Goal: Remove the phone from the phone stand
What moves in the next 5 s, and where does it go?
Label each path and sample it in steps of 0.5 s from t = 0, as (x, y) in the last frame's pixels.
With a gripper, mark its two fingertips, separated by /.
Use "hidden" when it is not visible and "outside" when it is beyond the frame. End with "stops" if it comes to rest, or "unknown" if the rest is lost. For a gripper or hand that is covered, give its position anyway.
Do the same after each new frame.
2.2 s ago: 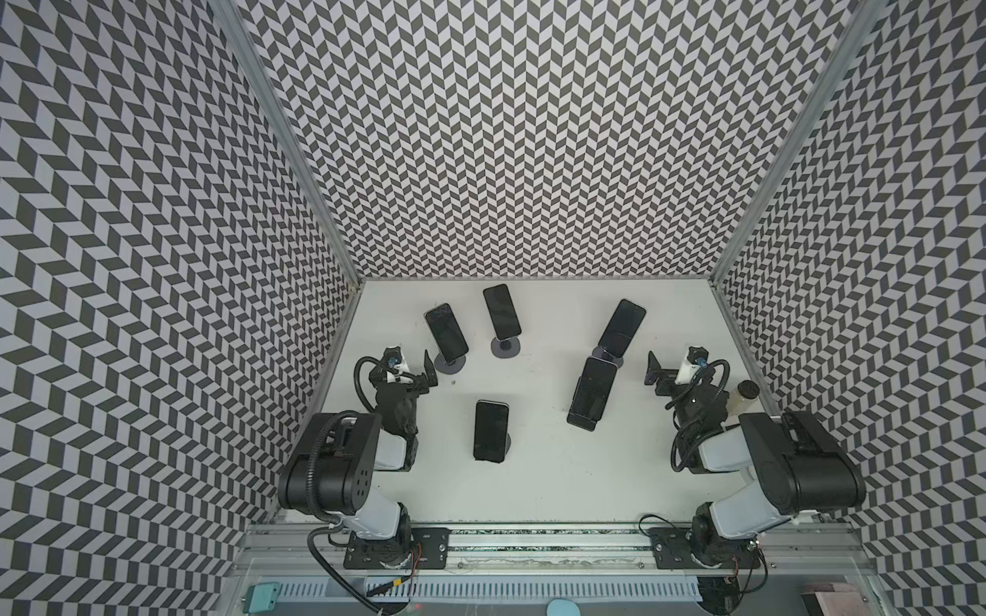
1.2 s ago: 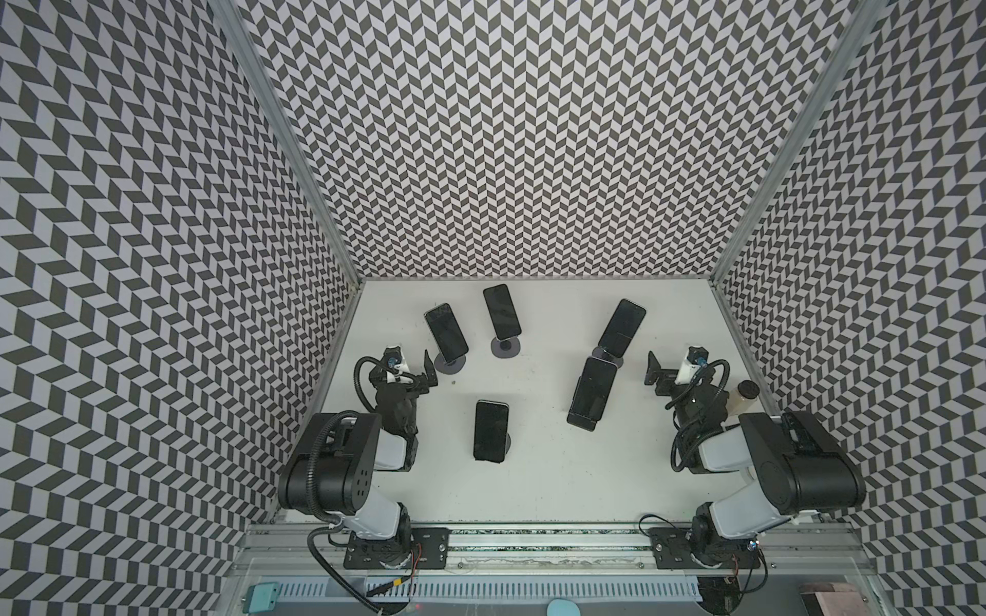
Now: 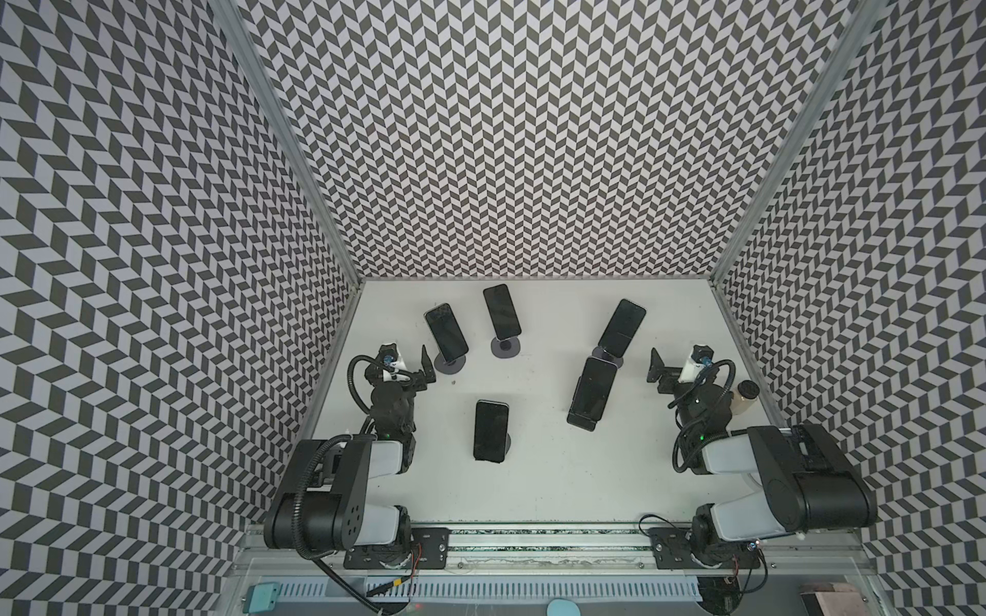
left gripper: (382, 345)/(424, 345) (377, 324)/(421, 323) (376, 301)/(422, 300) (384, 282)/(435, 282) (419, 275)/(471, 278) (471, 271)/(522, 281) (515, 276)/(564, 291) (565, 304)/(610, 324) (595, 336)/(636, 360) (588, 355)/(633, 378) (581, 366)/(630, 386)
right gripper: (653, 346)/(695, 346) (658, 335)/(701, 334) (669, 318)/(713, 317) (684, 290)/(731, 292) (682, 273)/(728, 278) (664, 276)/(700, 283) (651, 304)/(679, 310) (659, 344)/(685, 350) (658, 387)/(688, 391) (655, 408)/(685, 409) (654, 399)/(682, 400)

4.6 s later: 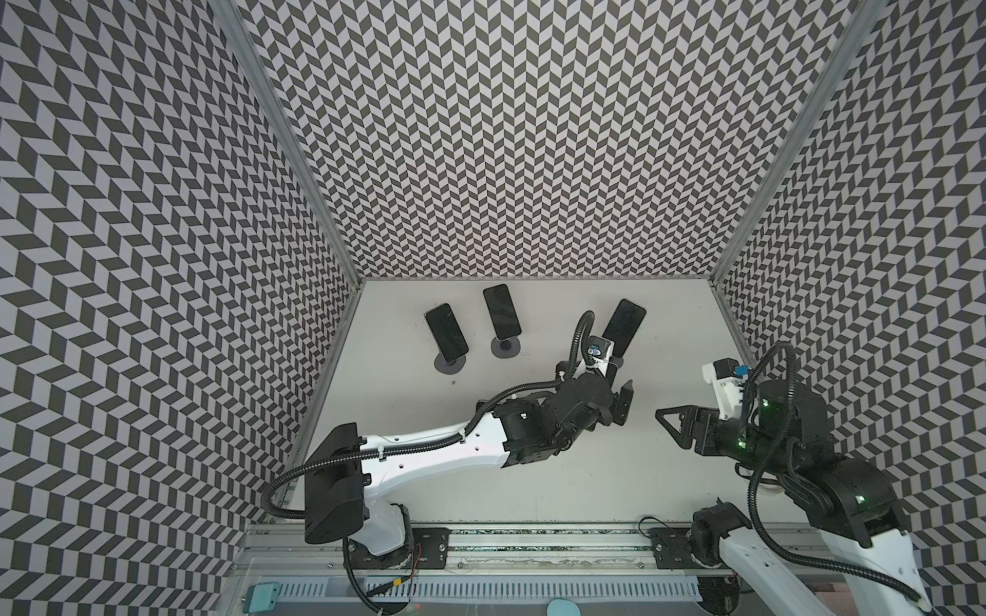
left gripper: (585, 359)/(632, 380) (580, 367)/(630, 387) (576, 373)/(629, 392) (576, 375)/(629, 394) (576, 376)/(628, 396) (575, 377)/(626, 396) (573, 377)/(624, 396) (575, 375)/(625, 392) stops
right gripper: (655, 411)/(684, 411) (654, 396)/(681, 398) (653, 389)/(679, 392) stops

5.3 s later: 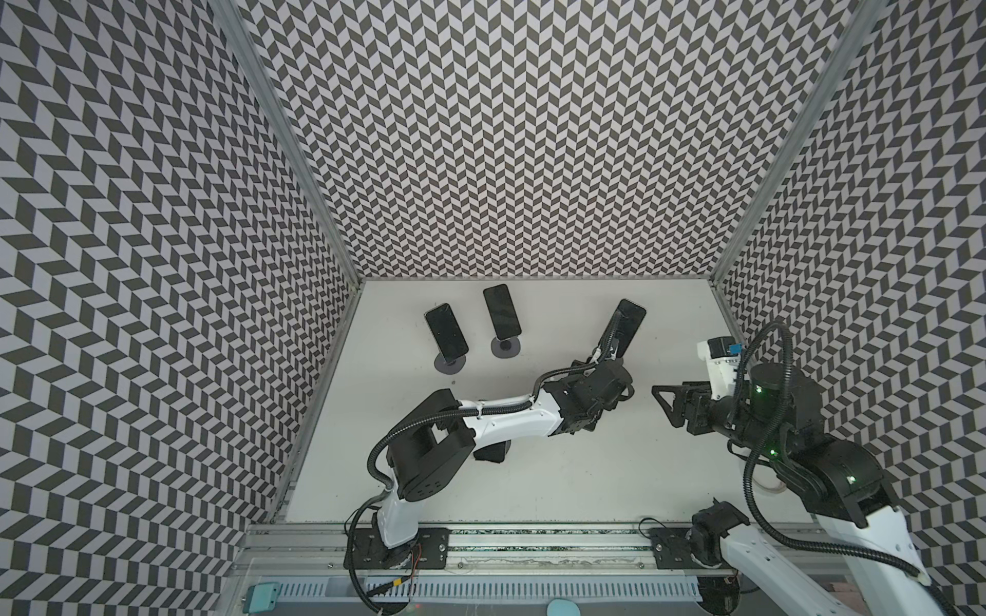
black smartphone: (593, 388) (593, 387) (594, 384) (595, 379) (596, 372) (588, 368) (570, 364) (535, 353) (488, 351) (453, 375) (432, 390)
left gripper: (582, 374)/(613, 385) (582, 373)/(613, 383) (582, 370)/(614, 381) (583, 365)/(615, 376) (583, 358)/(616, 369) (573, 355)/(606, 365) (555, 353)/(587, 361) (520, 346)/(553, 349) (472, 348)/(504, 345) (436, 374)/(469, 367) (415, 388)/(447, 382)
right gripper: (652, 387)/(678, 390) (652, 388)/(678, 391) (652, 388)/(678, 391) (649, 388)/(676, 391) (642, 383)/(669, 386) (633, 377)/(659, 379) (617, 373)/(643, 373) (579, 367)/(603, 366) (530, 371)/(553, 366) (504, 386)/(527, 377) (491, 391)/(514, 382)

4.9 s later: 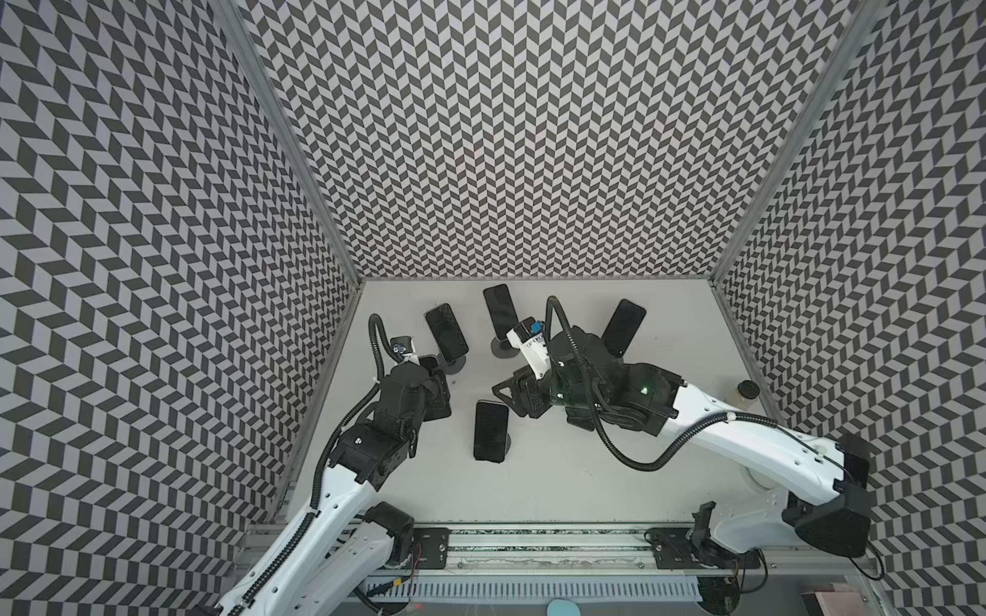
black smartphone: (433, 388) (427, 396) (427, 408) (424, 409) (422, 409) (420, 409) (417, 409) (413, 411) stops
left gripper: (416, 387)/(448, 380) (410, 394)/(442, 390) (410, 402)/(442, 397) (407, 401)/(440, 397) (405, 401)/(437, 396) (403, 399)/(436, 395) (400, 398)/(434, 395) (396, 401)/(428, 397) (391, 402)/(427, 399) stops
right gripper: (491, 388)/(515, 380) (487, 400)/(510, 390) (481, 414)/(505, 399) (470, 417)/(495, 402) (460, 419)/(485, 405) (456, 420)/(481, 407) (457, 420)/(481, 407) (459, 420)/(483, 407) stops

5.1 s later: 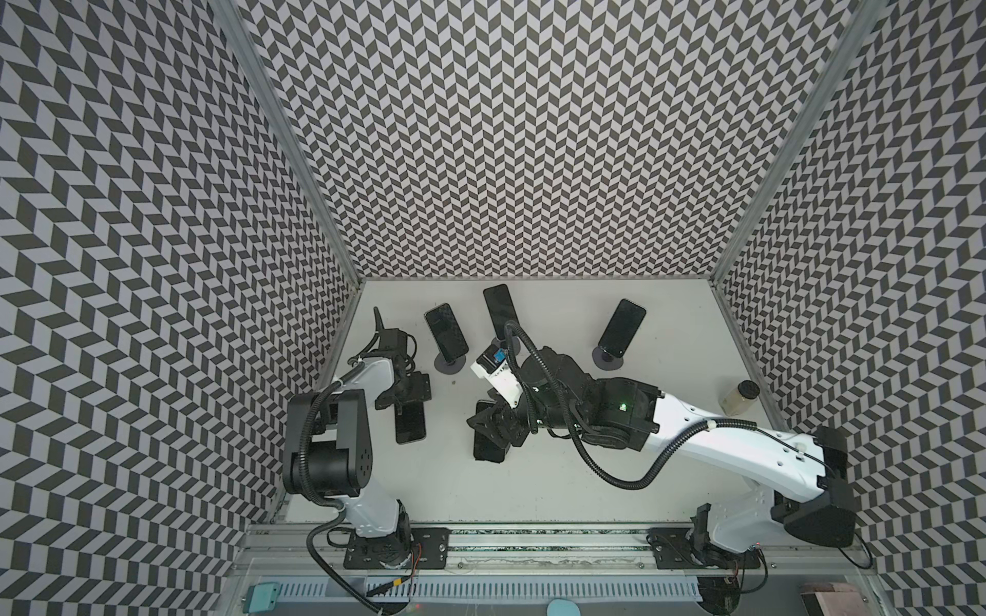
left gripper: (387, 400)/(430, 397) (383, 386)/(428, 383) (388, 360)/(435, 358) (442, 339)/(483, 348) (506, 353)/(537, 372) (514, 361)/(541, 386) (510, 366)/(534, 393) (508, 359)/(532, 388) (505, 370)/(529, 401) (511, 386)/(534, 416) (515, 388)/(538, 419)
right gripper: (467, 420)/(490, 407) (471, 412)/(495, 400) (492, 391)/(516, 388) (529, 386)/(553, 389) (552, 381)/(573, 391) (564, 366)/(578, 382) (563, 365)/(572, 388) (565, 365)/(568, 389) (562, 359)/(563, 388) (563, 353)/(566, 385) (565, 348)/(567, 382)

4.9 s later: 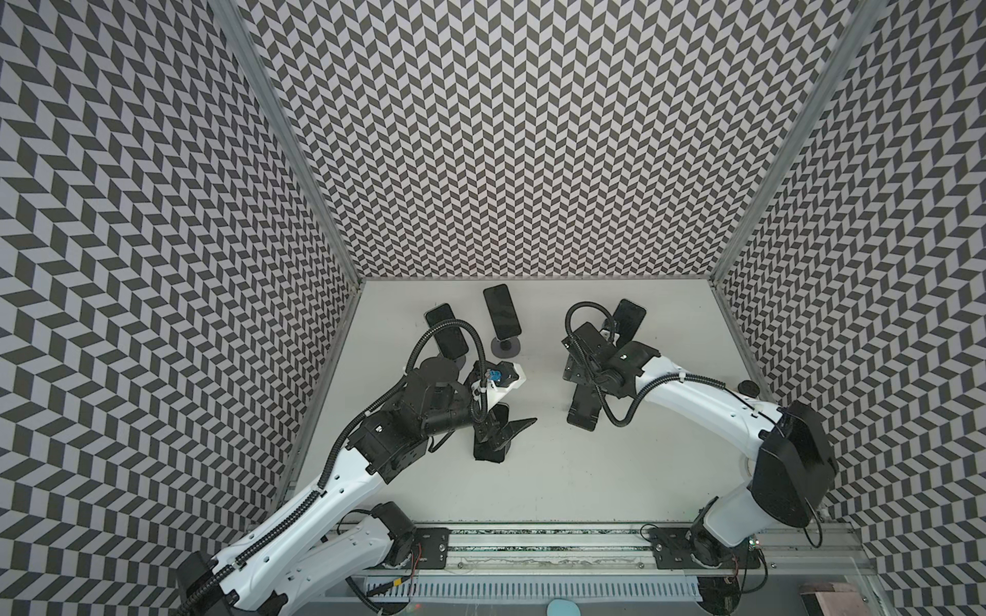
black rectangular phone stand: (587, 403) (587, 403) (587, 403) (592, 407) (613, 397) (643, 385) (668, 368) (683, 360) stops
left gripper: (515, 388)/(538, 419) (515, 388)/(538, 419) (516, 387)/(539, 417) (518, 383)/(541, 414) (527, 376)/(550, 407) (535, 368)/(558, 400) (539, 360)/(563, 392) (542, 354)/(565, 387) stops
right gripper: (565, 346)/(567, 380) (564, 354)/(566, 387) (575, 367)/(573, 394) (581, 371)/(578, 397) (607, 363)/(601, 388) (640, 352)/(632, 375) (665, 337)/(657, 357) (678, 328)/(670, 348) (681, 326)/(673, 346) (679, 310)/(669, 333) (684, 303)/(672, 326)

